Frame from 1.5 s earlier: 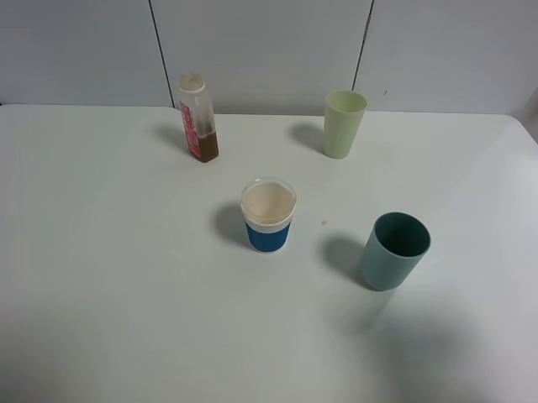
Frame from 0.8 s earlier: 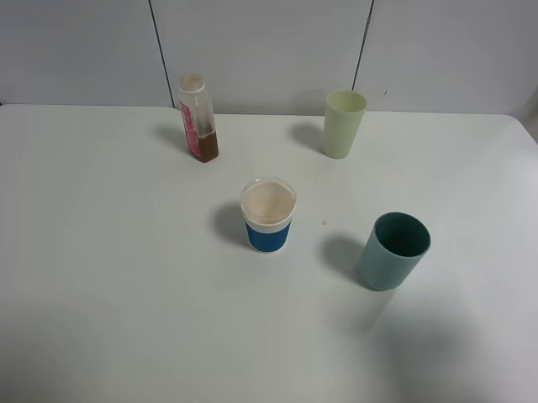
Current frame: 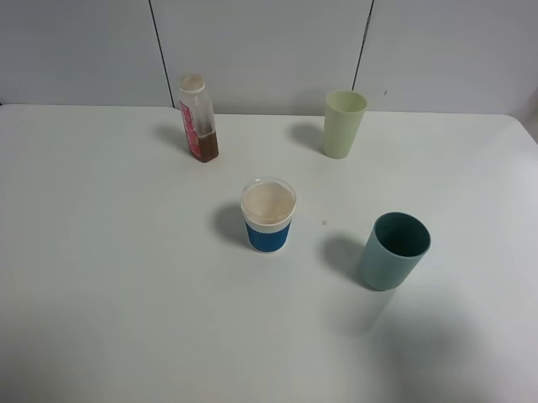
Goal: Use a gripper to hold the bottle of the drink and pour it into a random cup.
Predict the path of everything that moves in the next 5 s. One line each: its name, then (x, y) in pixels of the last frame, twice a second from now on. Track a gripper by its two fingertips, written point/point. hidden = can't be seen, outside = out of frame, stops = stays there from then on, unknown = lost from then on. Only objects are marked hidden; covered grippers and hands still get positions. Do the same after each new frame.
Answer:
black robot gripper: outside outside outside outside outside outside outside (93, 160)/(56, 134) (165, 157)/(133, 131) (194, 149)/(163, 126) (219, 139)/(182, 119)

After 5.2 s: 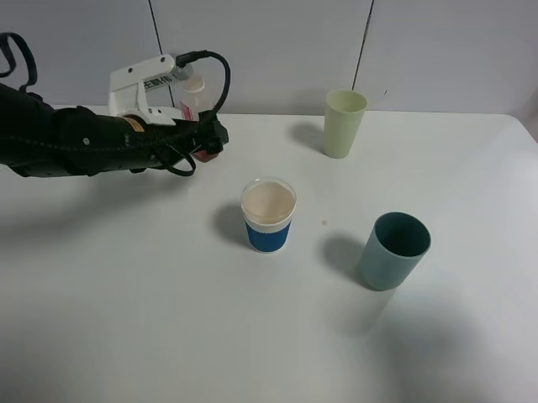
clear drink bottle with pink label: (198, 120) (198, 120) (200, 118) (202, 116) (204, 114) (201, 113) (194, 113) (189, 112) (185, 111) stops
black robot gripper: (228, 135)/(187, 118) (242, 134)/(194, 116) (253, 128)/(198, 113) (249, 121)/(195, 110) (245, 115)/(191, 107) (232, 116)/(185, 111) (217, 116)/(179, 114) (208, 115)/(174, 114) (204, 112)/(170, 113) stops

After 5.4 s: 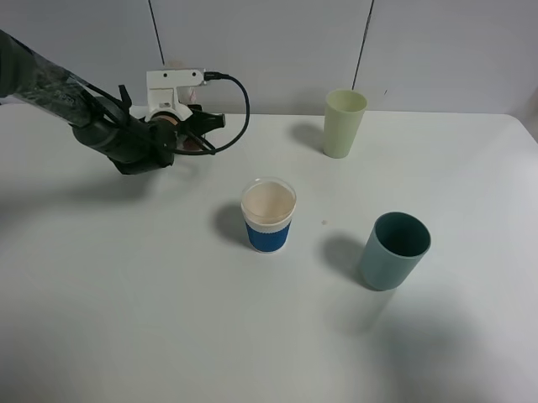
clear drink bottle with pink label: (185, 109) (198, 104) (188, 108) (178, 111) (179, 114) (184, 117) (191, 114) (182, 120) (179, 135) (187, 151) (192, 161)
black robot gripper: (202, 112)/(169, 112) (214, 111)/(183, 107) (205, 119)/(172, 109) (196, 128)/(162, 111) (195, 133)/(162, 111) (196, 137)/(165, 111) (201, 138)/(170, 106) (192, 144)/(161, 105) (185, 159)/(161, 114) (188, 174)/(173, 126) (191, 182)/(184, 138)

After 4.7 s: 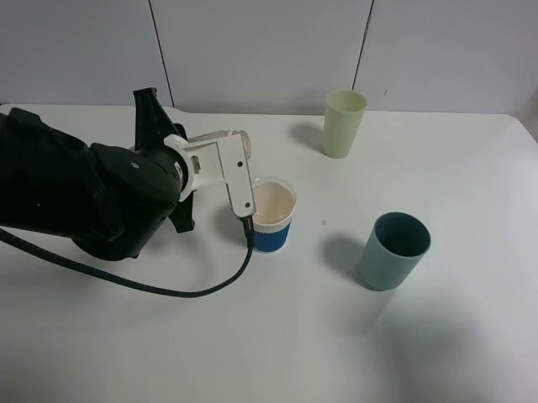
clear drink bottle with pink label: (190, 157) (193, 163) (196, 160) (200, 157) (196, 148) (194, 145) (193, 143) (193, 139) (192, 136) (189, 134) (187, 132)
black robot gripper: (190, 179)/(178, 131) (192, 184)/(187, 141) (194, 181)/(192, 138) (196, 178)/(198, 136) (192, 169)/(197, 129) (189, 166)/(196, 126) (188, 163)/(195, 123) (186, 159)/(195, 120) (185, 156)/(194, 117) (182, 153)/(193, 114) (180, 151)/(192, 112)

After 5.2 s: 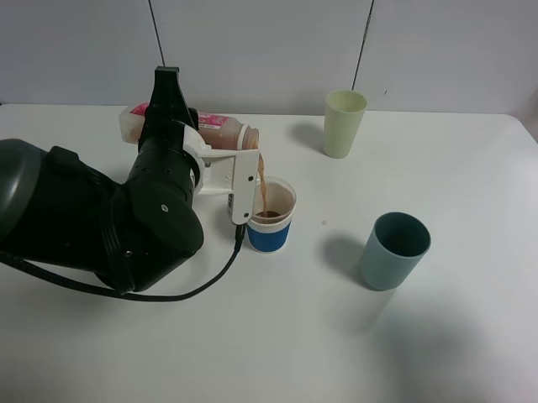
clear drink bottle with pink label: (187, 132) (186, 130) (184, 129) (181, 126) (180, 125) (180, 125) (181, 125) (186, 128) (188, 129) (186, 129) (207, 128)
black robot gripper: (180, 151)/(192, 112) (178, 150)/(191, 110) (176, 148)/(189, 109) (173, 146)/(188, 106) (172, 145)/(188, 106) (171, 145)/(189, 106) (172, 145)/(191, 107) (177, 147)/(196, 110) (179, 148)/(200, 112) (177, 147)/(201, 112) (200, 149)/(214, 108)

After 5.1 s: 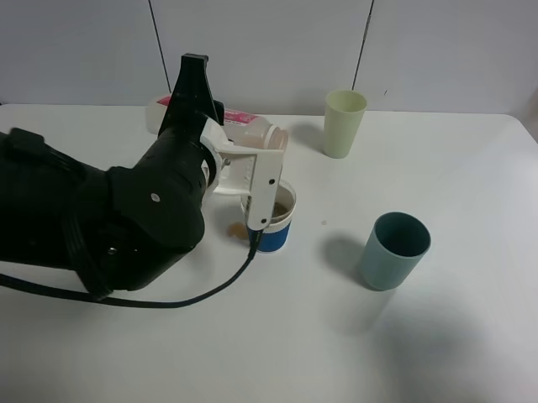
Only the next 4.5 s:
clear drink bottle with pink label: (214, 128) (234, 136) (194, 88) (179, 102) (164, 116) (149, 130) (156, 147) (162, 161) stops
black robot gripper: (208, 149)/(218, 107) (235, 164)/(219, 112) (218, 112)/(176, 86) (202, 122)/(161, 102) (186, 133)/(147, 117) (170, 144)/(133, 132) (177, 160)/(140, 148) (183, 173)/(145, 161) (189, 178)/(142, 159) (192, 178)/(135, 151)

